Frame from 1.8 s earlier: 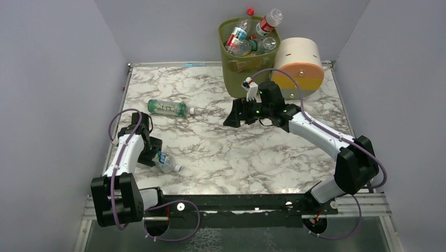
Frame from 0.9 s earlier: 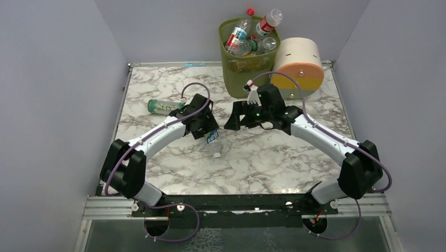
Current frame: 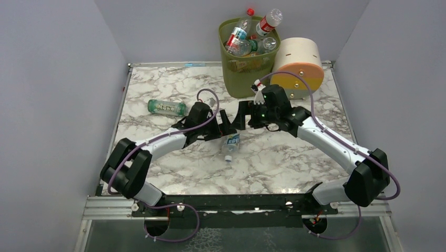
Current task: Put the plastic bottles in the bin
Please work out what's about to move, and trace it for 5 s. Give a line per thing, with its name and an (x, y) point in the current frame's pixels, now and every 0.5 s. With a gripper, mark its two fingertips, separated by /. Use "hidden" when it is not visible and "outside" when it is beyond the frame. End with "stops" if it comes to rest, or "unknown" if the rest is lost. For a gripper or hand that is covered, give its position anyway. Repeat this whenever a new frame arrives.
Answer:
clear bottle with blue label: (231, 144) (229, 143) (227, 141) (226, 140) (225, 140) (227, 140) (230, 140) (230, 139) (229, 105) (234, 53) (248, 24)
robot's left gripper: (222, 135)/(237, 132) (213, 125)/(229, 123) (204, 124)/(221, 122) (199, 123)/(216, 120) stops
robot's right gripper: (232, 126)/(247, 123) (233, 125)/(249, 123) (227, 134)/(243, 134) (219, 123)/(235, 124) (213, 123)/(229, 121) (219, 135)/(237, 130) (220, 141)/(236, 135) (223, 140)/(233, 137) (217, 116)/(228, 112) (236, 38)/(249, 37) (242, 19)/(253, 19)

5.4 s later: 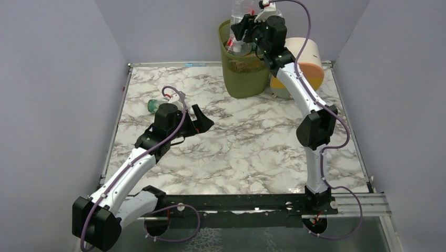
clear bottle with blue label: (240, 22) (234, 23) (231, 27) (230, 29) (234, 29) (236, 29) (238, 28) (239, 30) (243, 31) (247, 31) (247, 31)
robot's left gripper: (197, 126)/(213, 122) (197, 126)/(213, 123) (197, 126)/(213, 123) (197, 126)/(213, 123) (198, 126)/(214, 123) (198, 126)/(214, 123) (198, 127)/(214, 123) (198, 127)/(214, 123) (187, 120)/(203, 114) (174, 121)/(188, 110) (162, 118)/(174, 104)
robot's right gripper: (232, 25)/(242, 24) (228, 28)/(239, 26) (226, 31)/(241, 28) (228, 31)/(242, 29) (235, 27)/(250, 26) (251, 25)/(266, 27) (259, 29)/(275, 32) (261, 21)/(278, 25) (259, 39)/(275, 41) (259, 57)/(275, 58) (255, 71)/(269, 72)

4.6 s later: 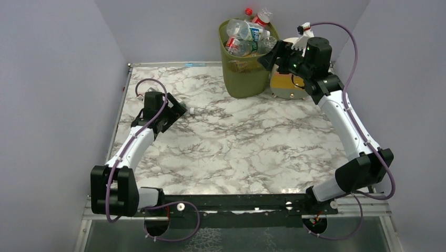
bottle with green label: (170, 108) (170, 108) (170, 108) (172, 109) (177, 107) (181, 105) (186, 102) (196, 104) (218, 114) (232, 119) (233, 119)
robot's left gripper: (172, 122)/(185, 110) (158, 117)/(169, 102) (152, 118)/(161, 101) (156, 116)/(164, 103) (178, 114)/(190, 104) (194, 120)/(204, 113) (197, 119)/(201, 116) (202, 122)/(207, 119) (225, 138)/(230, 137) (228, 143)/(241, 143) (225, 134)/(244, 135)
robot's right gripper: (259, 59)/(274, 60) (255, 72)/(268, 73) (253, 76)/(266, 77) (252, 77)/(265, 77) (251, 80)/(264, 80) (252, 81)/(265, 81) (252, 83)/(265, 84) (252, 83)/(265, 84) (251, 86)/(264, 86) (252, 87)/(264, 88) (250, 83)/(264, 84)

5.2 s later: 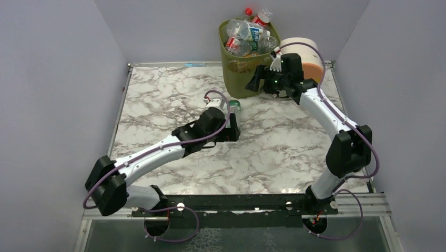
bottle with green label: (233, 119) (232, 119) (228, 118) (224, 118) (221, 118) (219, 127) (227, 95) (237, 53) (245, 26) (248, 24) (241, 27)
robot's left gripper: (220, 132)/(239, 133) (210, 132)/(230, 132) (208, 133)/(227, 134) (207, 133)/(226, 134) (206, 134)/(225, 134) (206, 132)/(225, 133) (204, 122)/(224, 123) (203, 126)/(223, 126) stops
robot's right gripper: (245, 88)/(259, 89) (231, 97)/(246, 99) (223, 104)/(238, 105) (218, 108)/(233, 109) (214, 110)/(226, 111) (212, 118)/(222, 117) (210, 69)/(222, 67) (229, 19)/(245, 18) (246, 6)/(262, 9) (244, 9)/(260, 11) (235, 16)/(252, 16)

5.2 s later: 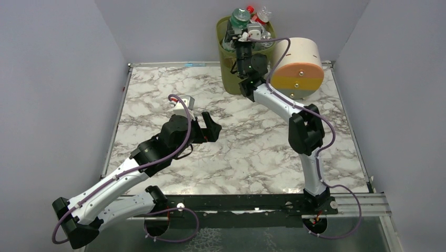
bottle with green label: (238, 28) (236, 28) (233, 28) (231, 24) stops
robot's left gripper: (200, 126)/(220, 127) (200, 126)/(220, 127) (200, 126)/(220, 127) (200, 126)/(221, 127) (201, 127)/(221, 127) (201, 126)/(221, 126) (203, 114)/(223, 114) (182, 111)/(201, 110) (156, 118)/(175, 115) (156, 117)/(175, 116) (157, 120)/(176, 120)
robot's right gripper: (229, 20)/(246, 19) (227, 21)/(244, 19) (222, 24)/(240, 21) (215, 44)/(234, 38) (221, 39)/(242, 34) (228, 39)/(251, 35) (242, 72)/(264, 67) (274, 107)/(293, 108) (288, 109)/(307, 113) (288, 112)/(307, 116) (286, 114)/(305, 117)

